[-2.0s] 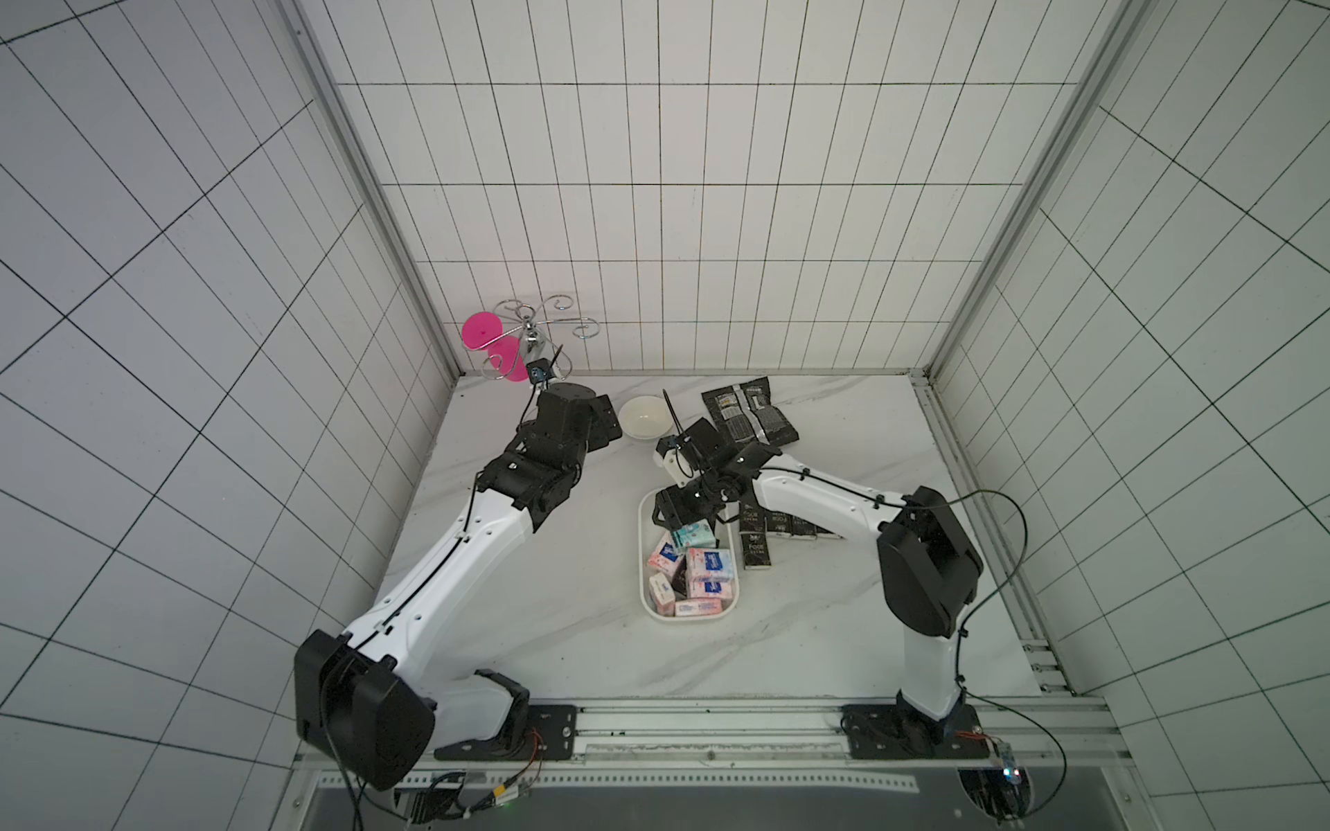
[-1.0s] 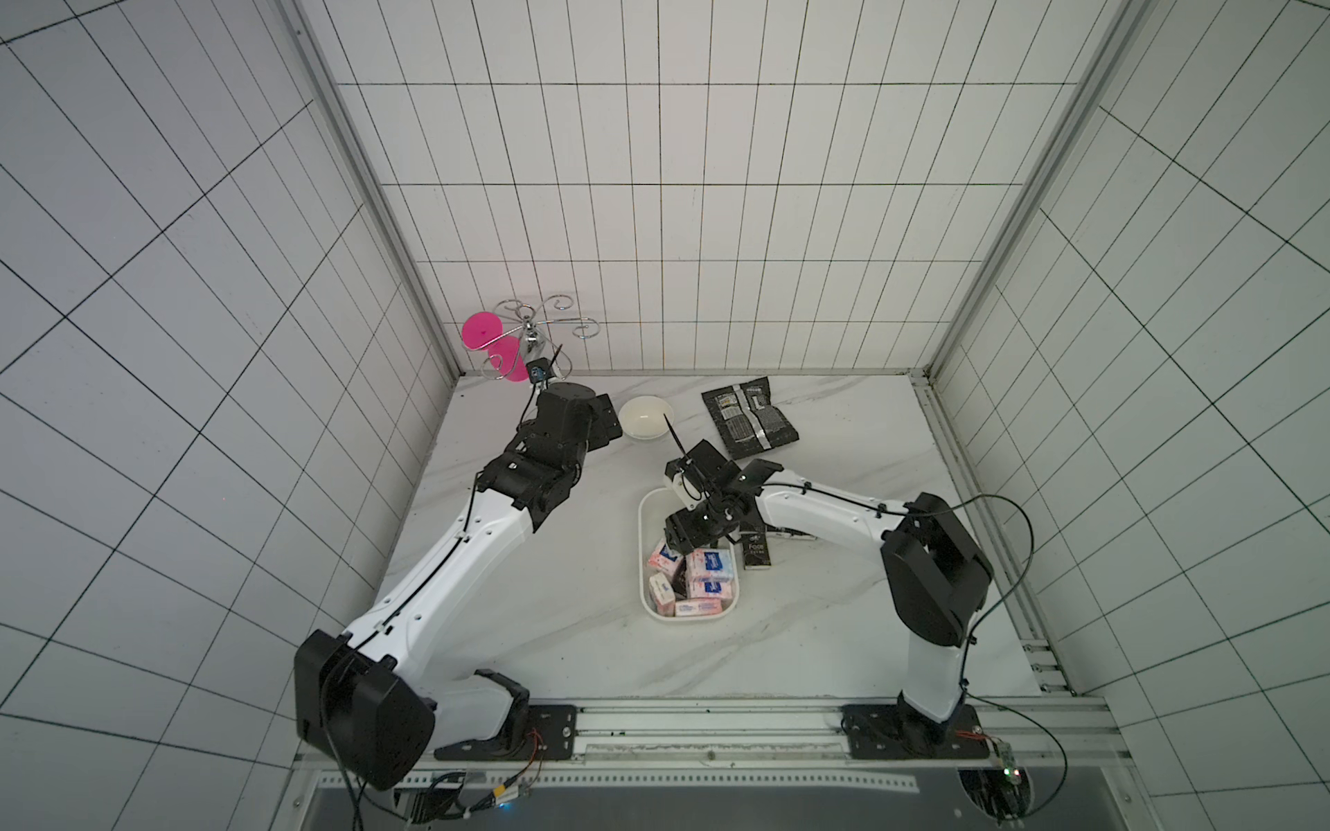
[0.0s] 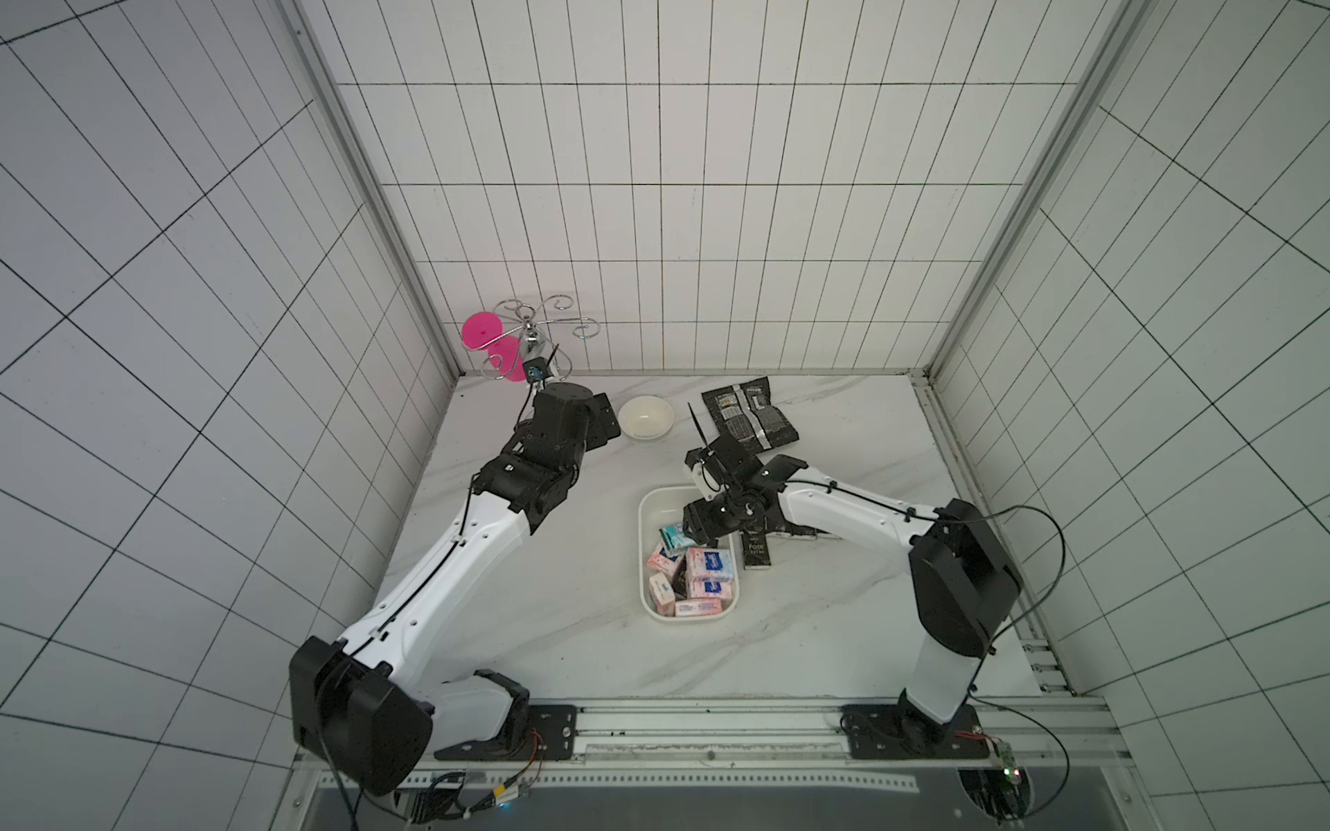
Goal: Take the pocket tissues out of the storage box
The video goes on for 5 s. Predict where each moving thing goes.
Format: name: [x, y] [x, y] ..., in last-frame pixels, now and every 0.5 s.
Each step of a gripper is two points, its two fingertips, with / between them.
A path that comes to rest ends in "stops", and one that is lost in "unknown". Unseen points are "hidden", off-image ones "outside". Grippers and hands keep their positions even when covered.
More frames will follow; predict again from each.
teal tissue pack: [679, 538] [672, 536] [665, 534] [663, 522] [726, 518] [780, 546] [791, 558] [773, 575] [768, 600] stops
right gripper: [684, 515]/[692, 544] [681, 516]/[688, 543] [678, 517]/[684, 542] [679, 507]/[684, 532] [743, 506]/[749, 533] [797, 532]/[800, 559] [809, 544]/[811, 571] [793, 559]/[797, 586] [786, 580]/[790, 607] [785, 590]/[791, 617] [779, 596]/[787, 627]

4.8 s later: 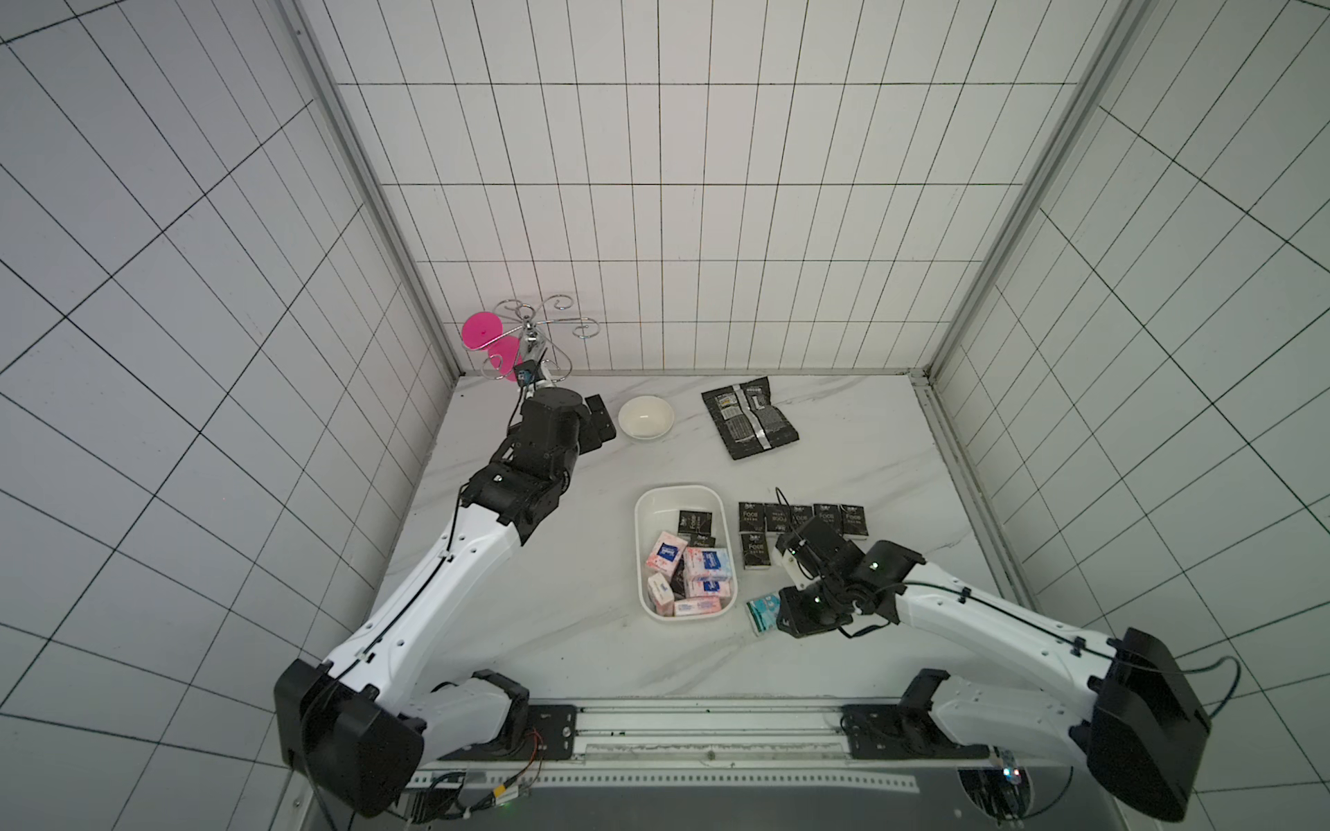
teal tissue pack: [769, 611] [767, 606] [765, 600] [765, 598] [765, 598] [765, 598] [763, 598] [767, 599] [781, 593] [789, 574] [784, 557]
right gripper: [779, 598]/[788, 629] [778, 591]/[787, 623] [778, 584]/[786, 616] [777, 580]/[783, 610] [764, 570]/[766, 599] [764, 572]/[767, 601] [768, 576]/[772, 605] [776, 578]/[780, 607] [790, 572]/[793, 600] [793, 554]/[797, 580] [788, 538]/[792, 563]

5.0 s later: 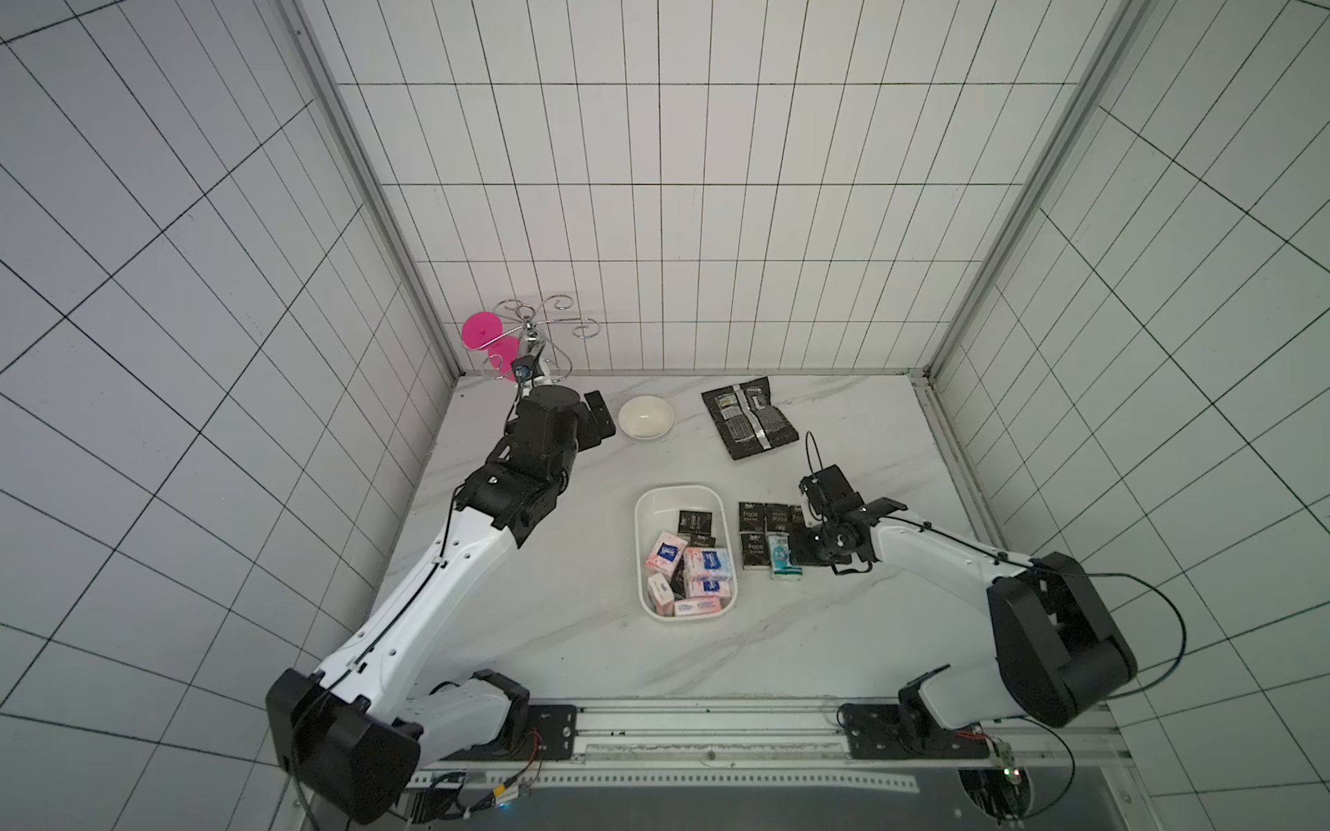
right gripper: [788, 536]/[792, 563] [779, 522]/[783, 551] [771, 508]/[773, 539] [758, 494]/[761, 528] [693, 491]/[696, 526] [678, 497]/[684, 533] [660, 500]/[668, 534] [659, 493]/[667, 527] [680, 480]/[688, 516] [679, 489]/[685, 524] [660, 504]/[665, 536]

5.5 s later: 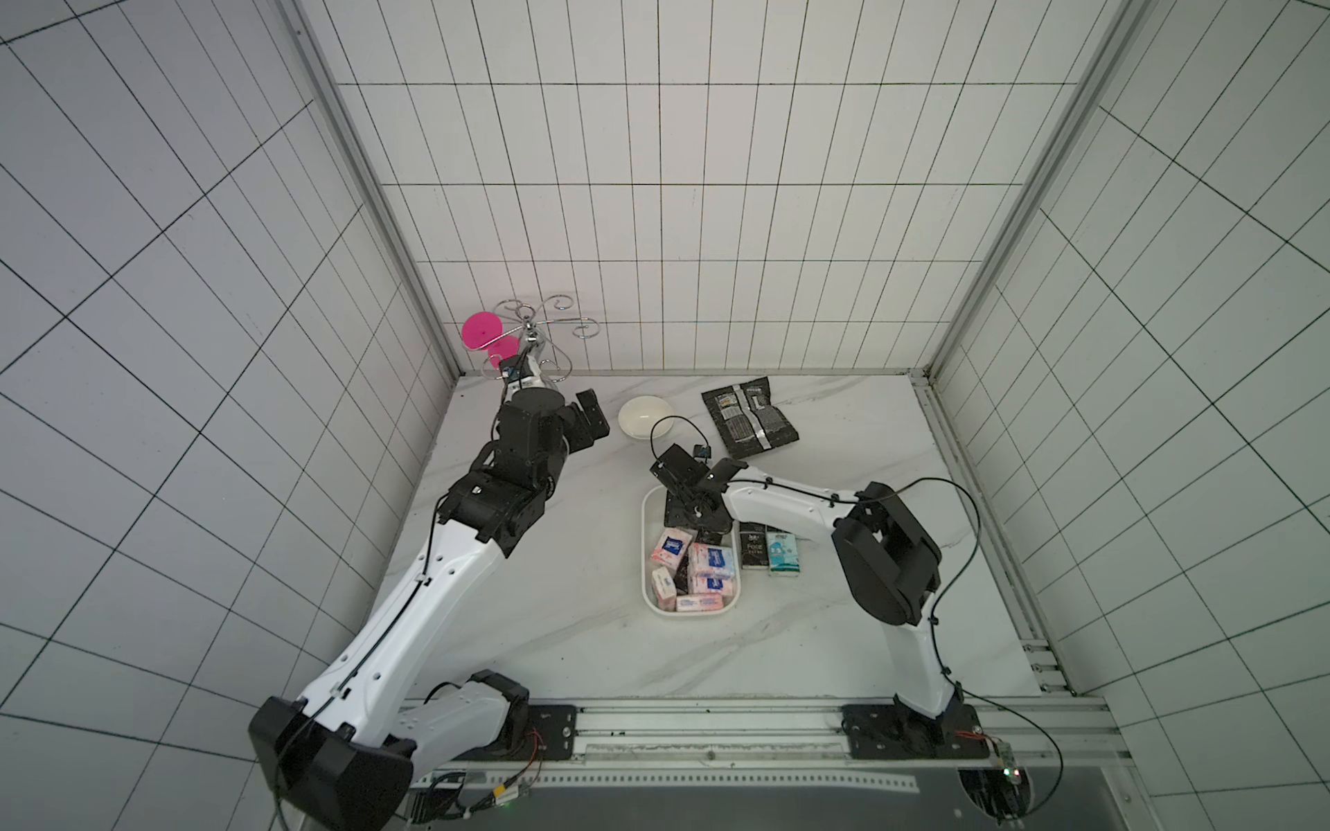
black tissue pack: [692, 517] [692, 517] [692, 517] [692, 517] [692, 517] [692, 517] [689, 519] [685, 516] [730, 545] [786, 585] [797, 612]
left gripper: [590, 391]/[607, 430] [590, 391]/[607, 430] [592, 391]/[611, 430] [592, 391]/[611, 430] [594, 393]/[611, 430] [596, 393]/[613, 432] [596, 393]/[615, 432] [599, 391]/[617, 429] [603, 388]/[620, 426] [610, 385]/[626, 424] [625, 385]/[640, 425]
right gripper: [667, 499]/[669, 528] [670, 496]/[673, 526] [663, 495]/[667, 526] [661, 493]/[665, 524] [647, 487]/[651, 520] [651, 491]/[655, 524] [652, 498]/[658, 530] [660, 499]/[665, 529] [711, 528]/[717, 560] [770, 569]/[778, 604] [782, 597]/[789, 635]

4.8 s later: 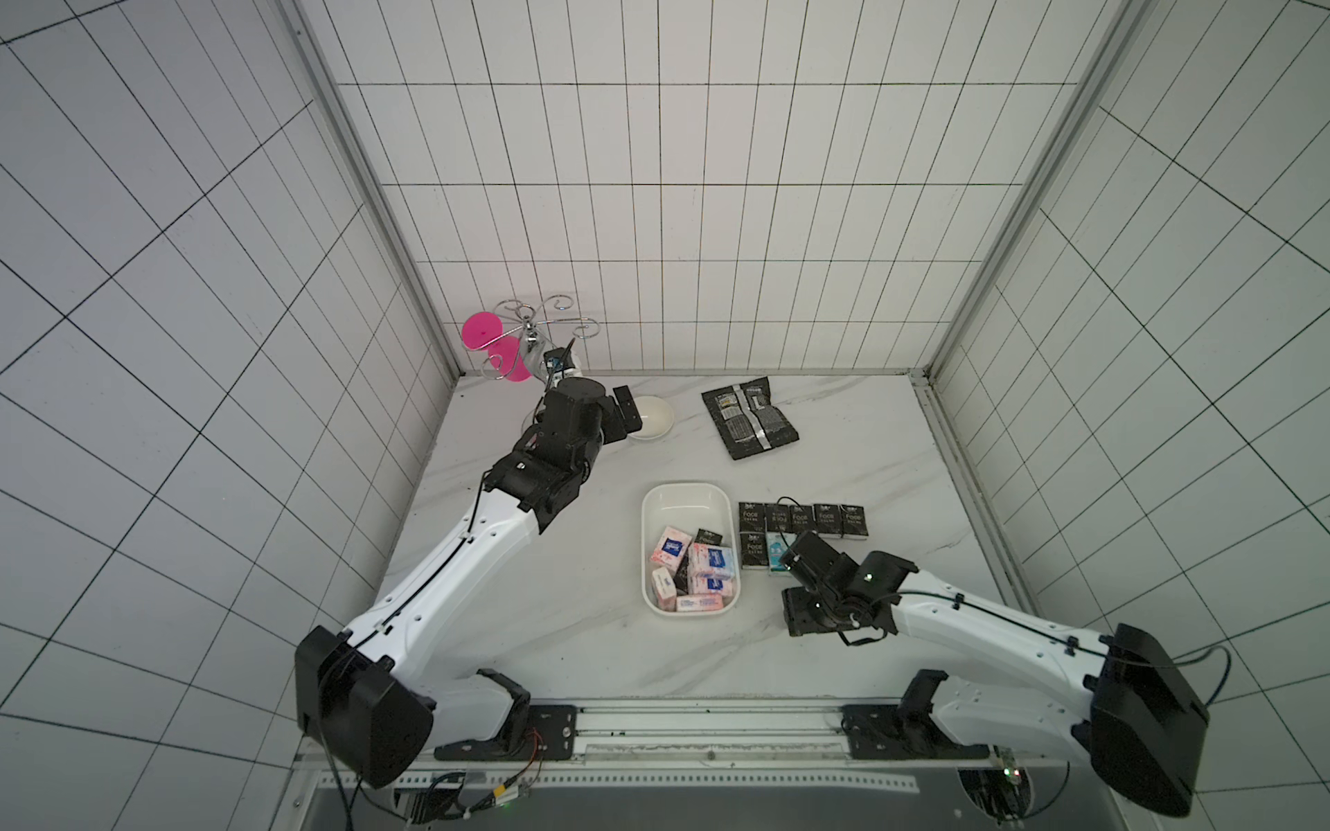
left gripper: [625, 386]/[640, 426] [625, 384]/[640, 424] [625, 384]/[639, 424] [621, 385]/[636, 424] [616, 386]/[631, 424] [611, 386]/[627, 424] [608, 383]/[625, 424] [607, 385]/[624, 424] [606, 387]/[622, 427] [601, 391]/[617, 432] [593, 391]/[610, 432]
right gripper: [785, 596]/[792, 634] [782, 605]/[790, 644] [783, 618]/[791, 659] [779, 617]/[787, 656] [779, 602]/[785, 639] [779, 588]/[782, 623] [783, 578]/[783, 611] [804, 571]/[803, 603] [793, 572]/[789, 600] [781, 584]/[798, 619] [782, 590]/[805, 622]

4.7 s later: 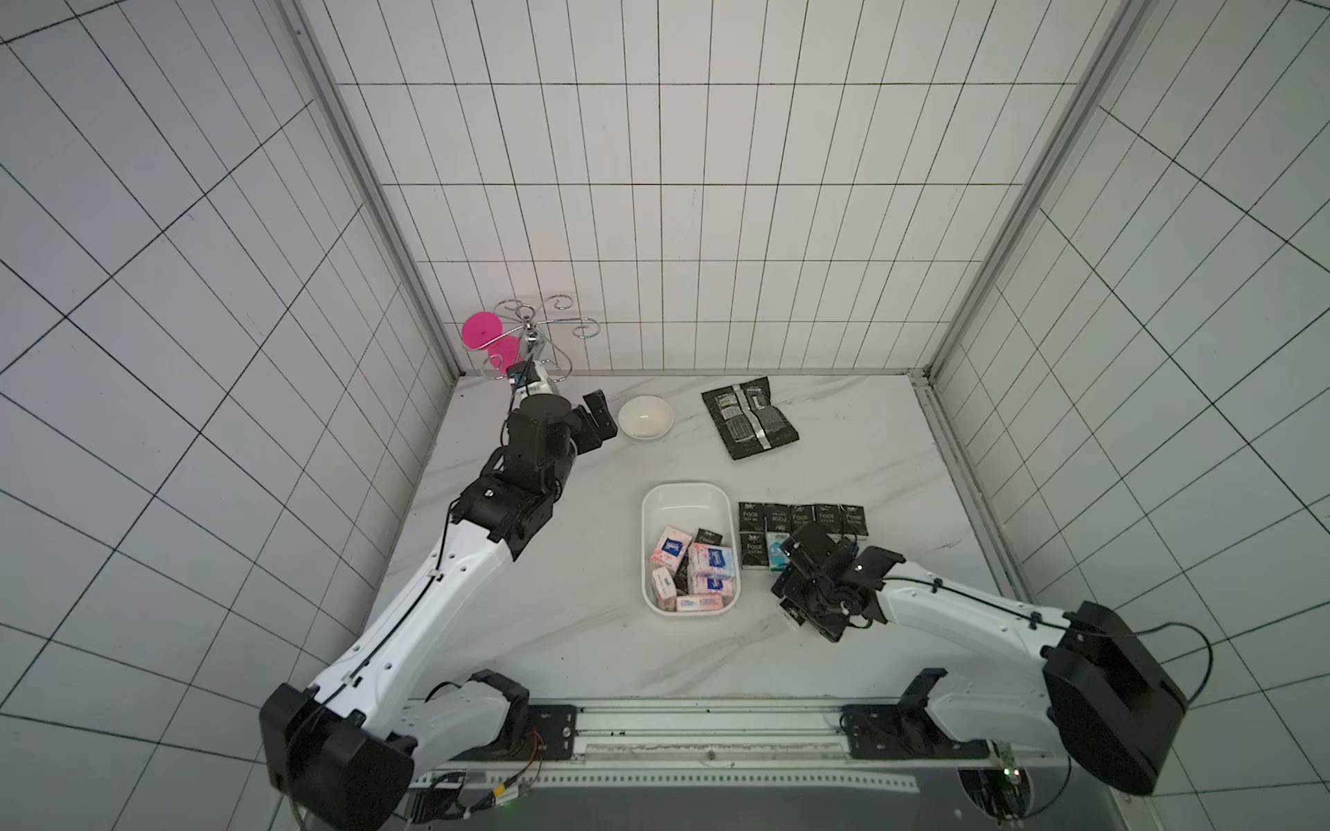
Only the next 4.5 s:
black tissue pack: [800, 602] [802, 602] [811, 605] [808, 605] [806, 604] [804, 602] [808, 598] [810, 590] [809, 570] [808, 551]
right gripper: [777, 584]/[796, 619] [785, 594]/[811, 623] [819, 580]/[831, 613] [794, 594]/[815, 623] [791, 594]/[814, 622] [788, 594]/[812, 621] [793, 591]/[814, 618] [799, 583]/[815, 610] [802, 558]/[816, 587] [806, 534]/[817, 563]

